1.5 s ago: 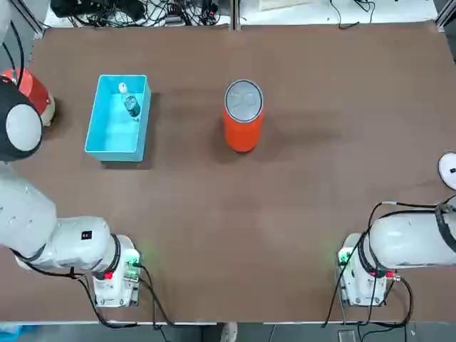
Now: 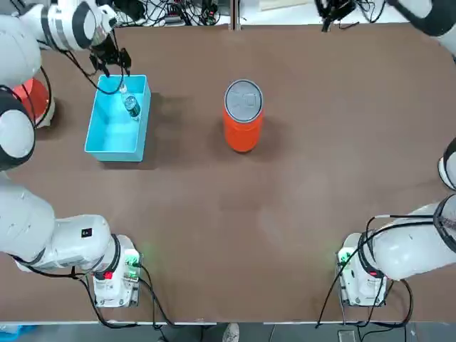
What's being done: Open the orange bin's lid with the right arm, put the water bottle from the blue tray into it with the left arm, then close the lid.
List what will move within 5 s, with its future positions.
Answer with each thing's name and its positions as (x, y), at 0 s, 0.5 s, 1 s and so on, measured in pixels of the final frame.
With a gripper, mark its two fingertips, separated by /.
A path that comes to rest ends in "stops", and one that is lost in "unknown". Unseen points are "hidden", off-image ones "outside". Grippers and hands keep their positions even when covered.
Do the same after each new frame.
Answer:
clear water bottle: (130, 103) (130, 103) (130, 103) (129, 101) (123, 85) (120, 67) (137, 57) (167, 54) (206, 69) (226, 83) (234, 100)
round gray bin lid: (244, 100) (244, 100) (244, 100) (244, 100) (244, 100) (244, 100) (246, 98) (249, 94) stops
left gripper: (108, 76)/(129, 75) (112, 86)/(128, 85) (117, 92)/(128, 91) (117, 90)/(127, 88) (111, 74)/(120, 72) (107, 53)/(117, 51) (124, 42)/(134, 39) (154, 38)/(164, 35) (193, 52)/(204, 49) (214, 68)/(225, 64) (216, 69)/(231, 63)
right gripper: (323, 31)/(326, 31) (274, 64)/(277, 64) (245, 85)/(248, 85) (238, 93)/(241, 93) (235, 99)/(238, 99) (233, 100)/(236, 100) (235, 86)/(237, 86) (260, 60)/(263, 60) (293, 38)/(295, 38) (301, 33)/(304, 33) (302, 33)/(305, 33)

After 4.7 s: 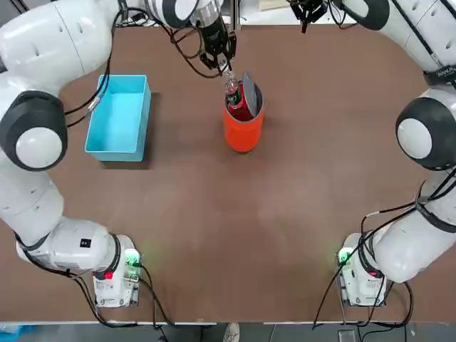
clear water bottle: (232, 88) (236, 107) (240, 120) (243, 123) (243, 123) hidden hidden hidden hidden hidden hidden
round gray bin lid: (250, 93) (250, 93) (250, 93) (250, 93) (249, 95) (247, 98) (244, 100) stops
left gripper: (220, 73)/(231, 70) (214, 66)/(230, 59) (190, 53)/(209, 44) (142, 34)/(160, 26) (109, 33)/(129, 27) (88, 33)/(112, 30) (83, 32)/(107, 30) (84, 29)/(108, 27) (85, 26)/(110, 24) stops
right gripper: (302, 33)/(305, 33) (302, 33)/(305, 33) (295, 38)/(298, 38) (276, 56)/(279, 56) (253, 81)/(256, 81) (243, 93)/(245, 93) (240, 99)/(243, 99) (252, 80)/(255, 80) (268, 55)/(271, 55) (327, 22)/(330, 22) (375, 6)/(379, 6)

